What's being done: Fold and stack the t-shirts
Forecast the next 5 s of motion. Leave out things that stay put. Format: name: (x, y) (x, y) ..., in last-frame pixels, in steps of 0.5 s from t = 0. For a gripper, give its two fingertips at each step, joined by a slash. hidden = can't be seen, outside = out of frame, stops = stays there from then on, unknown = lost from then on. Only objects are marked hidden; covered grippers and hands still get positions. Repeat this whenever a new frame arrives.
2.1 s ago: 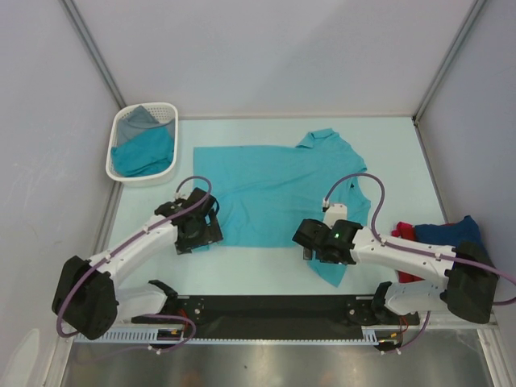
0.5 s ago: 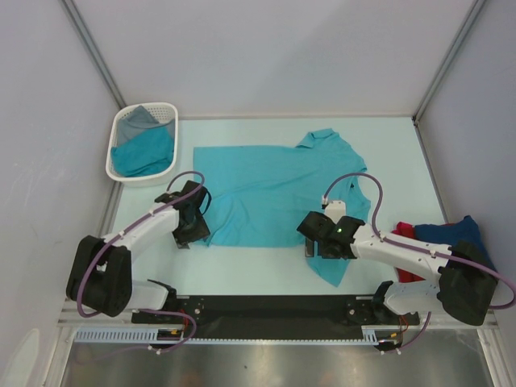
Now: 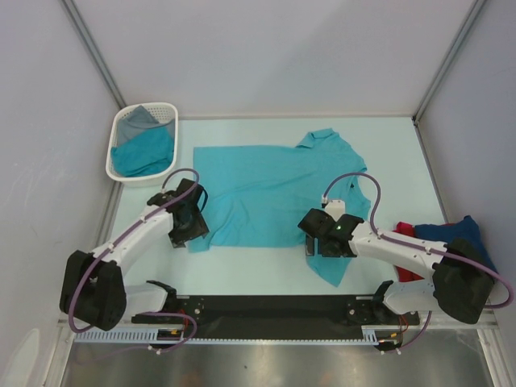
robot's left gripper: (185, 245)/(201, 237) (187, 247)/(202, 240) (190, 248)/(202, 243) (188, 249)/(202, 243) (191, 251)/(200, 247) (188, 253)/(201, 247) (196, 250)/(197, 249) stops
robot's right gripper: (315, 250)/(343, 251) (314, 250)/(342, 251) (314, 251)/(342, 251) (314, 252)/(343, 253) (314, 253)/(342, 253) (314, 253)/(342, 253) (314, 253)/(343, 253) (314, 262)/(343, 262) (322, 275)/(344, 277) (314, 267)/(335, 268) (314, 267)/(330, 268)

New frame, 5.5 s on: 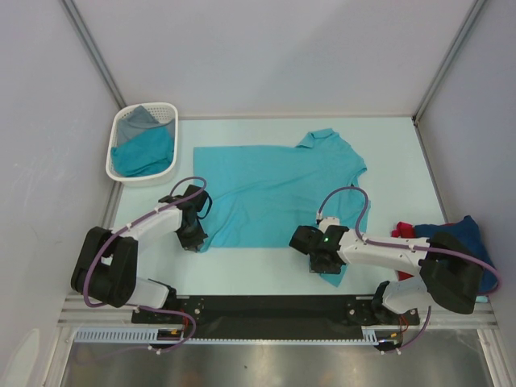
turquoise t-shirt: (284, 198) (284, 198) (284, 198) (284, 198) (284, 196) (283, 194) (283, 191) (282, 184) (282, 179) stops
robot's left gripper: (197, 249)/(197, 249) (197, 249)/(197, 249) (197, 249)/(197, 249) (197, 249)/(197, 249) (197, 249)/(197, 249) (196, 230)/(196, 230) (194, 224)/(194, 224) (188, 202)/(188, 202) (184, 196)/(184, 196) (187, 193)/(187, 193) (189, 187)/(189, 187)
robot's right gripper: (318, 270)/(329, 270) (313, 273)/(331, 273) (320, 274)/(325, 274) (323, 274)/(323, 274) (322, 268)/(322, 268) (319, 241)/(319, 241) (328, 232)/(328, 232) (341, 216)/(341, 216) (350, 195)/(350, 195) (343, 182)/(343, 182) (340, 167)/(340, 167)

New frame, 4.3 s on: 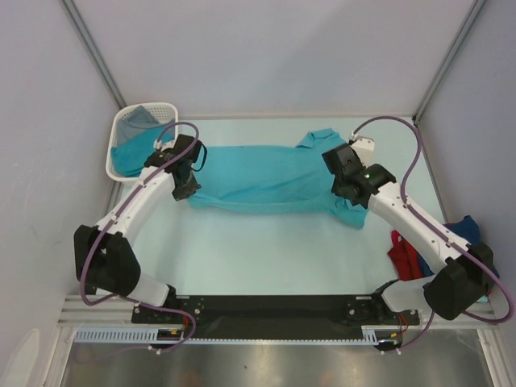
turquoise t-shirt: (282, 177) (281, 177) (280, 176) (280, 176) (279, 175) (279, 176) (280, 177) (279, 179) (279, 186) (277, 191) (277, 190)
robot's left gripper: (186, 196)/(186, 196) (189, 188)/(189, 188) (189, 188)/(189, 188) (188, 181)/(188, 181) (191, 182)/(191, 182) (187, 183)/(187, 183) (184, 196)/(184, 196) (180, 210)/(180, 210) (180, 222)/(180, 222) (177, 231)/(177, 231) (179, 229)/(179, 229)
robot's right gripper: (345, 188)/(345, 188) (341, 171)/(341, 171) (337, 165)/(337, 165) (333, 159)/(333, 159) (331, 162)/(331, 162) (337, 171)/(337, 171) (339, 181)/(339, 181) (339, 198)/(339, 198) (343, 223)/(343, 223) (342, 238)/(342, 238) (345, 227)/(345, 227)

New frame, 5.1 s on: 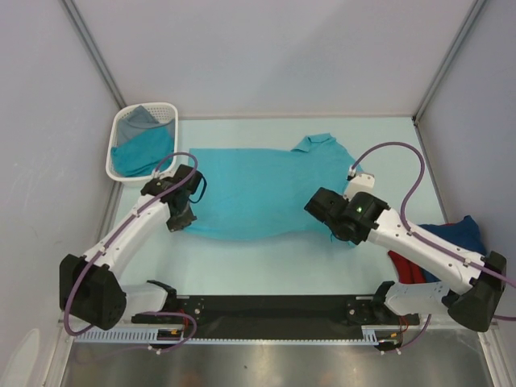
robot's left gripper: (180, 228)/(180, 228) (182, 221)/(182, 221) (183, 209)/(183, 209) (184, 208)/(184, 208) (185, 210)/(185, 210) (187, 202)/(187, 202) (187, 202)/(188, 201) (180, 199)/(188, 196) (197, 213)/(206, 211) (198, 216)/(205, 214) (199, 217)/(206, 215)
robot's right gripper: (347, 222)/(347, 222) (346, 205)/(346, 205) (340, 192)/(340, 192) (338, 188)/(338, 188) (336, 190)/(336, 190) (337, 190)/(337, 190) (331, 186)/(340, 188) (320, 183)/(338, 186) (314, 197)/(329, 199) stops

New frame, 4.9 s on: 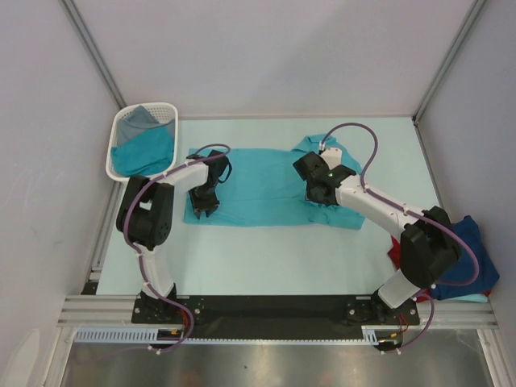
robot's left gripper: (199, 217)/(206, 215) (200, 207)/(208, 204) (203, 208)/(211, 206) (204, 211)/(212, 209) (209, 215)/(216, 213) (208, 218)/(215, 216) (209, 220)/(215, 218) stops
robot's right gripper: (316, 196)/(331, 198) (323, 205)/(328, 206) (325, 214)/(325, 214) (321, 206)/(321, 206) (325, 205)/(325, 205) (320, 189)/(320, 189) (322, 176)/(322, 176) (327, 196)/(327, 196) (329, 209)/(329, 209) (325, 193)/(325, 193) (326, 186)/(326, 186)

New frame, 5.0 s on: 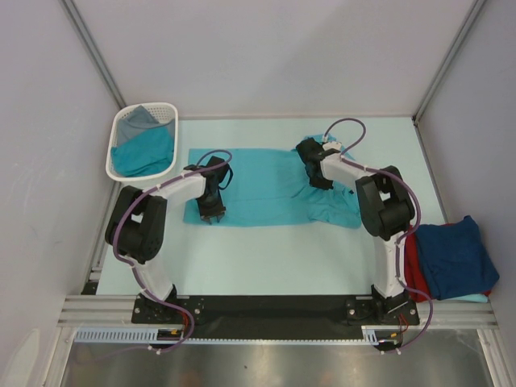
robot's left gripper: (211, 222)/(217, 221) (211, 224)/(217, 222) (210, 220)/(217, 219) (210, 221)/(217, 219) (208, 215)/(215, 213) (216, 176)/(223, 174) (212, 140)/(221, 138) (206, 144)/(215, 142) (206, 149)/(214, 146) (206, 150)/(215, 148) (203, 157)/(212, 154)
robot's right gripper: (326, 187)/(326, 187) (319, 183)/(331, 185) (311, 179)/(319, 181) (307, 188)/(316, 190) (310, 177)/(321, 179) (318, 139)/(329, 142) (319, 139)/(328, 142) (308, 133)/(317, 136) (305, 140)/(314, 142) (308, 139)/(313, 141) (312, 140)/(312, 140)

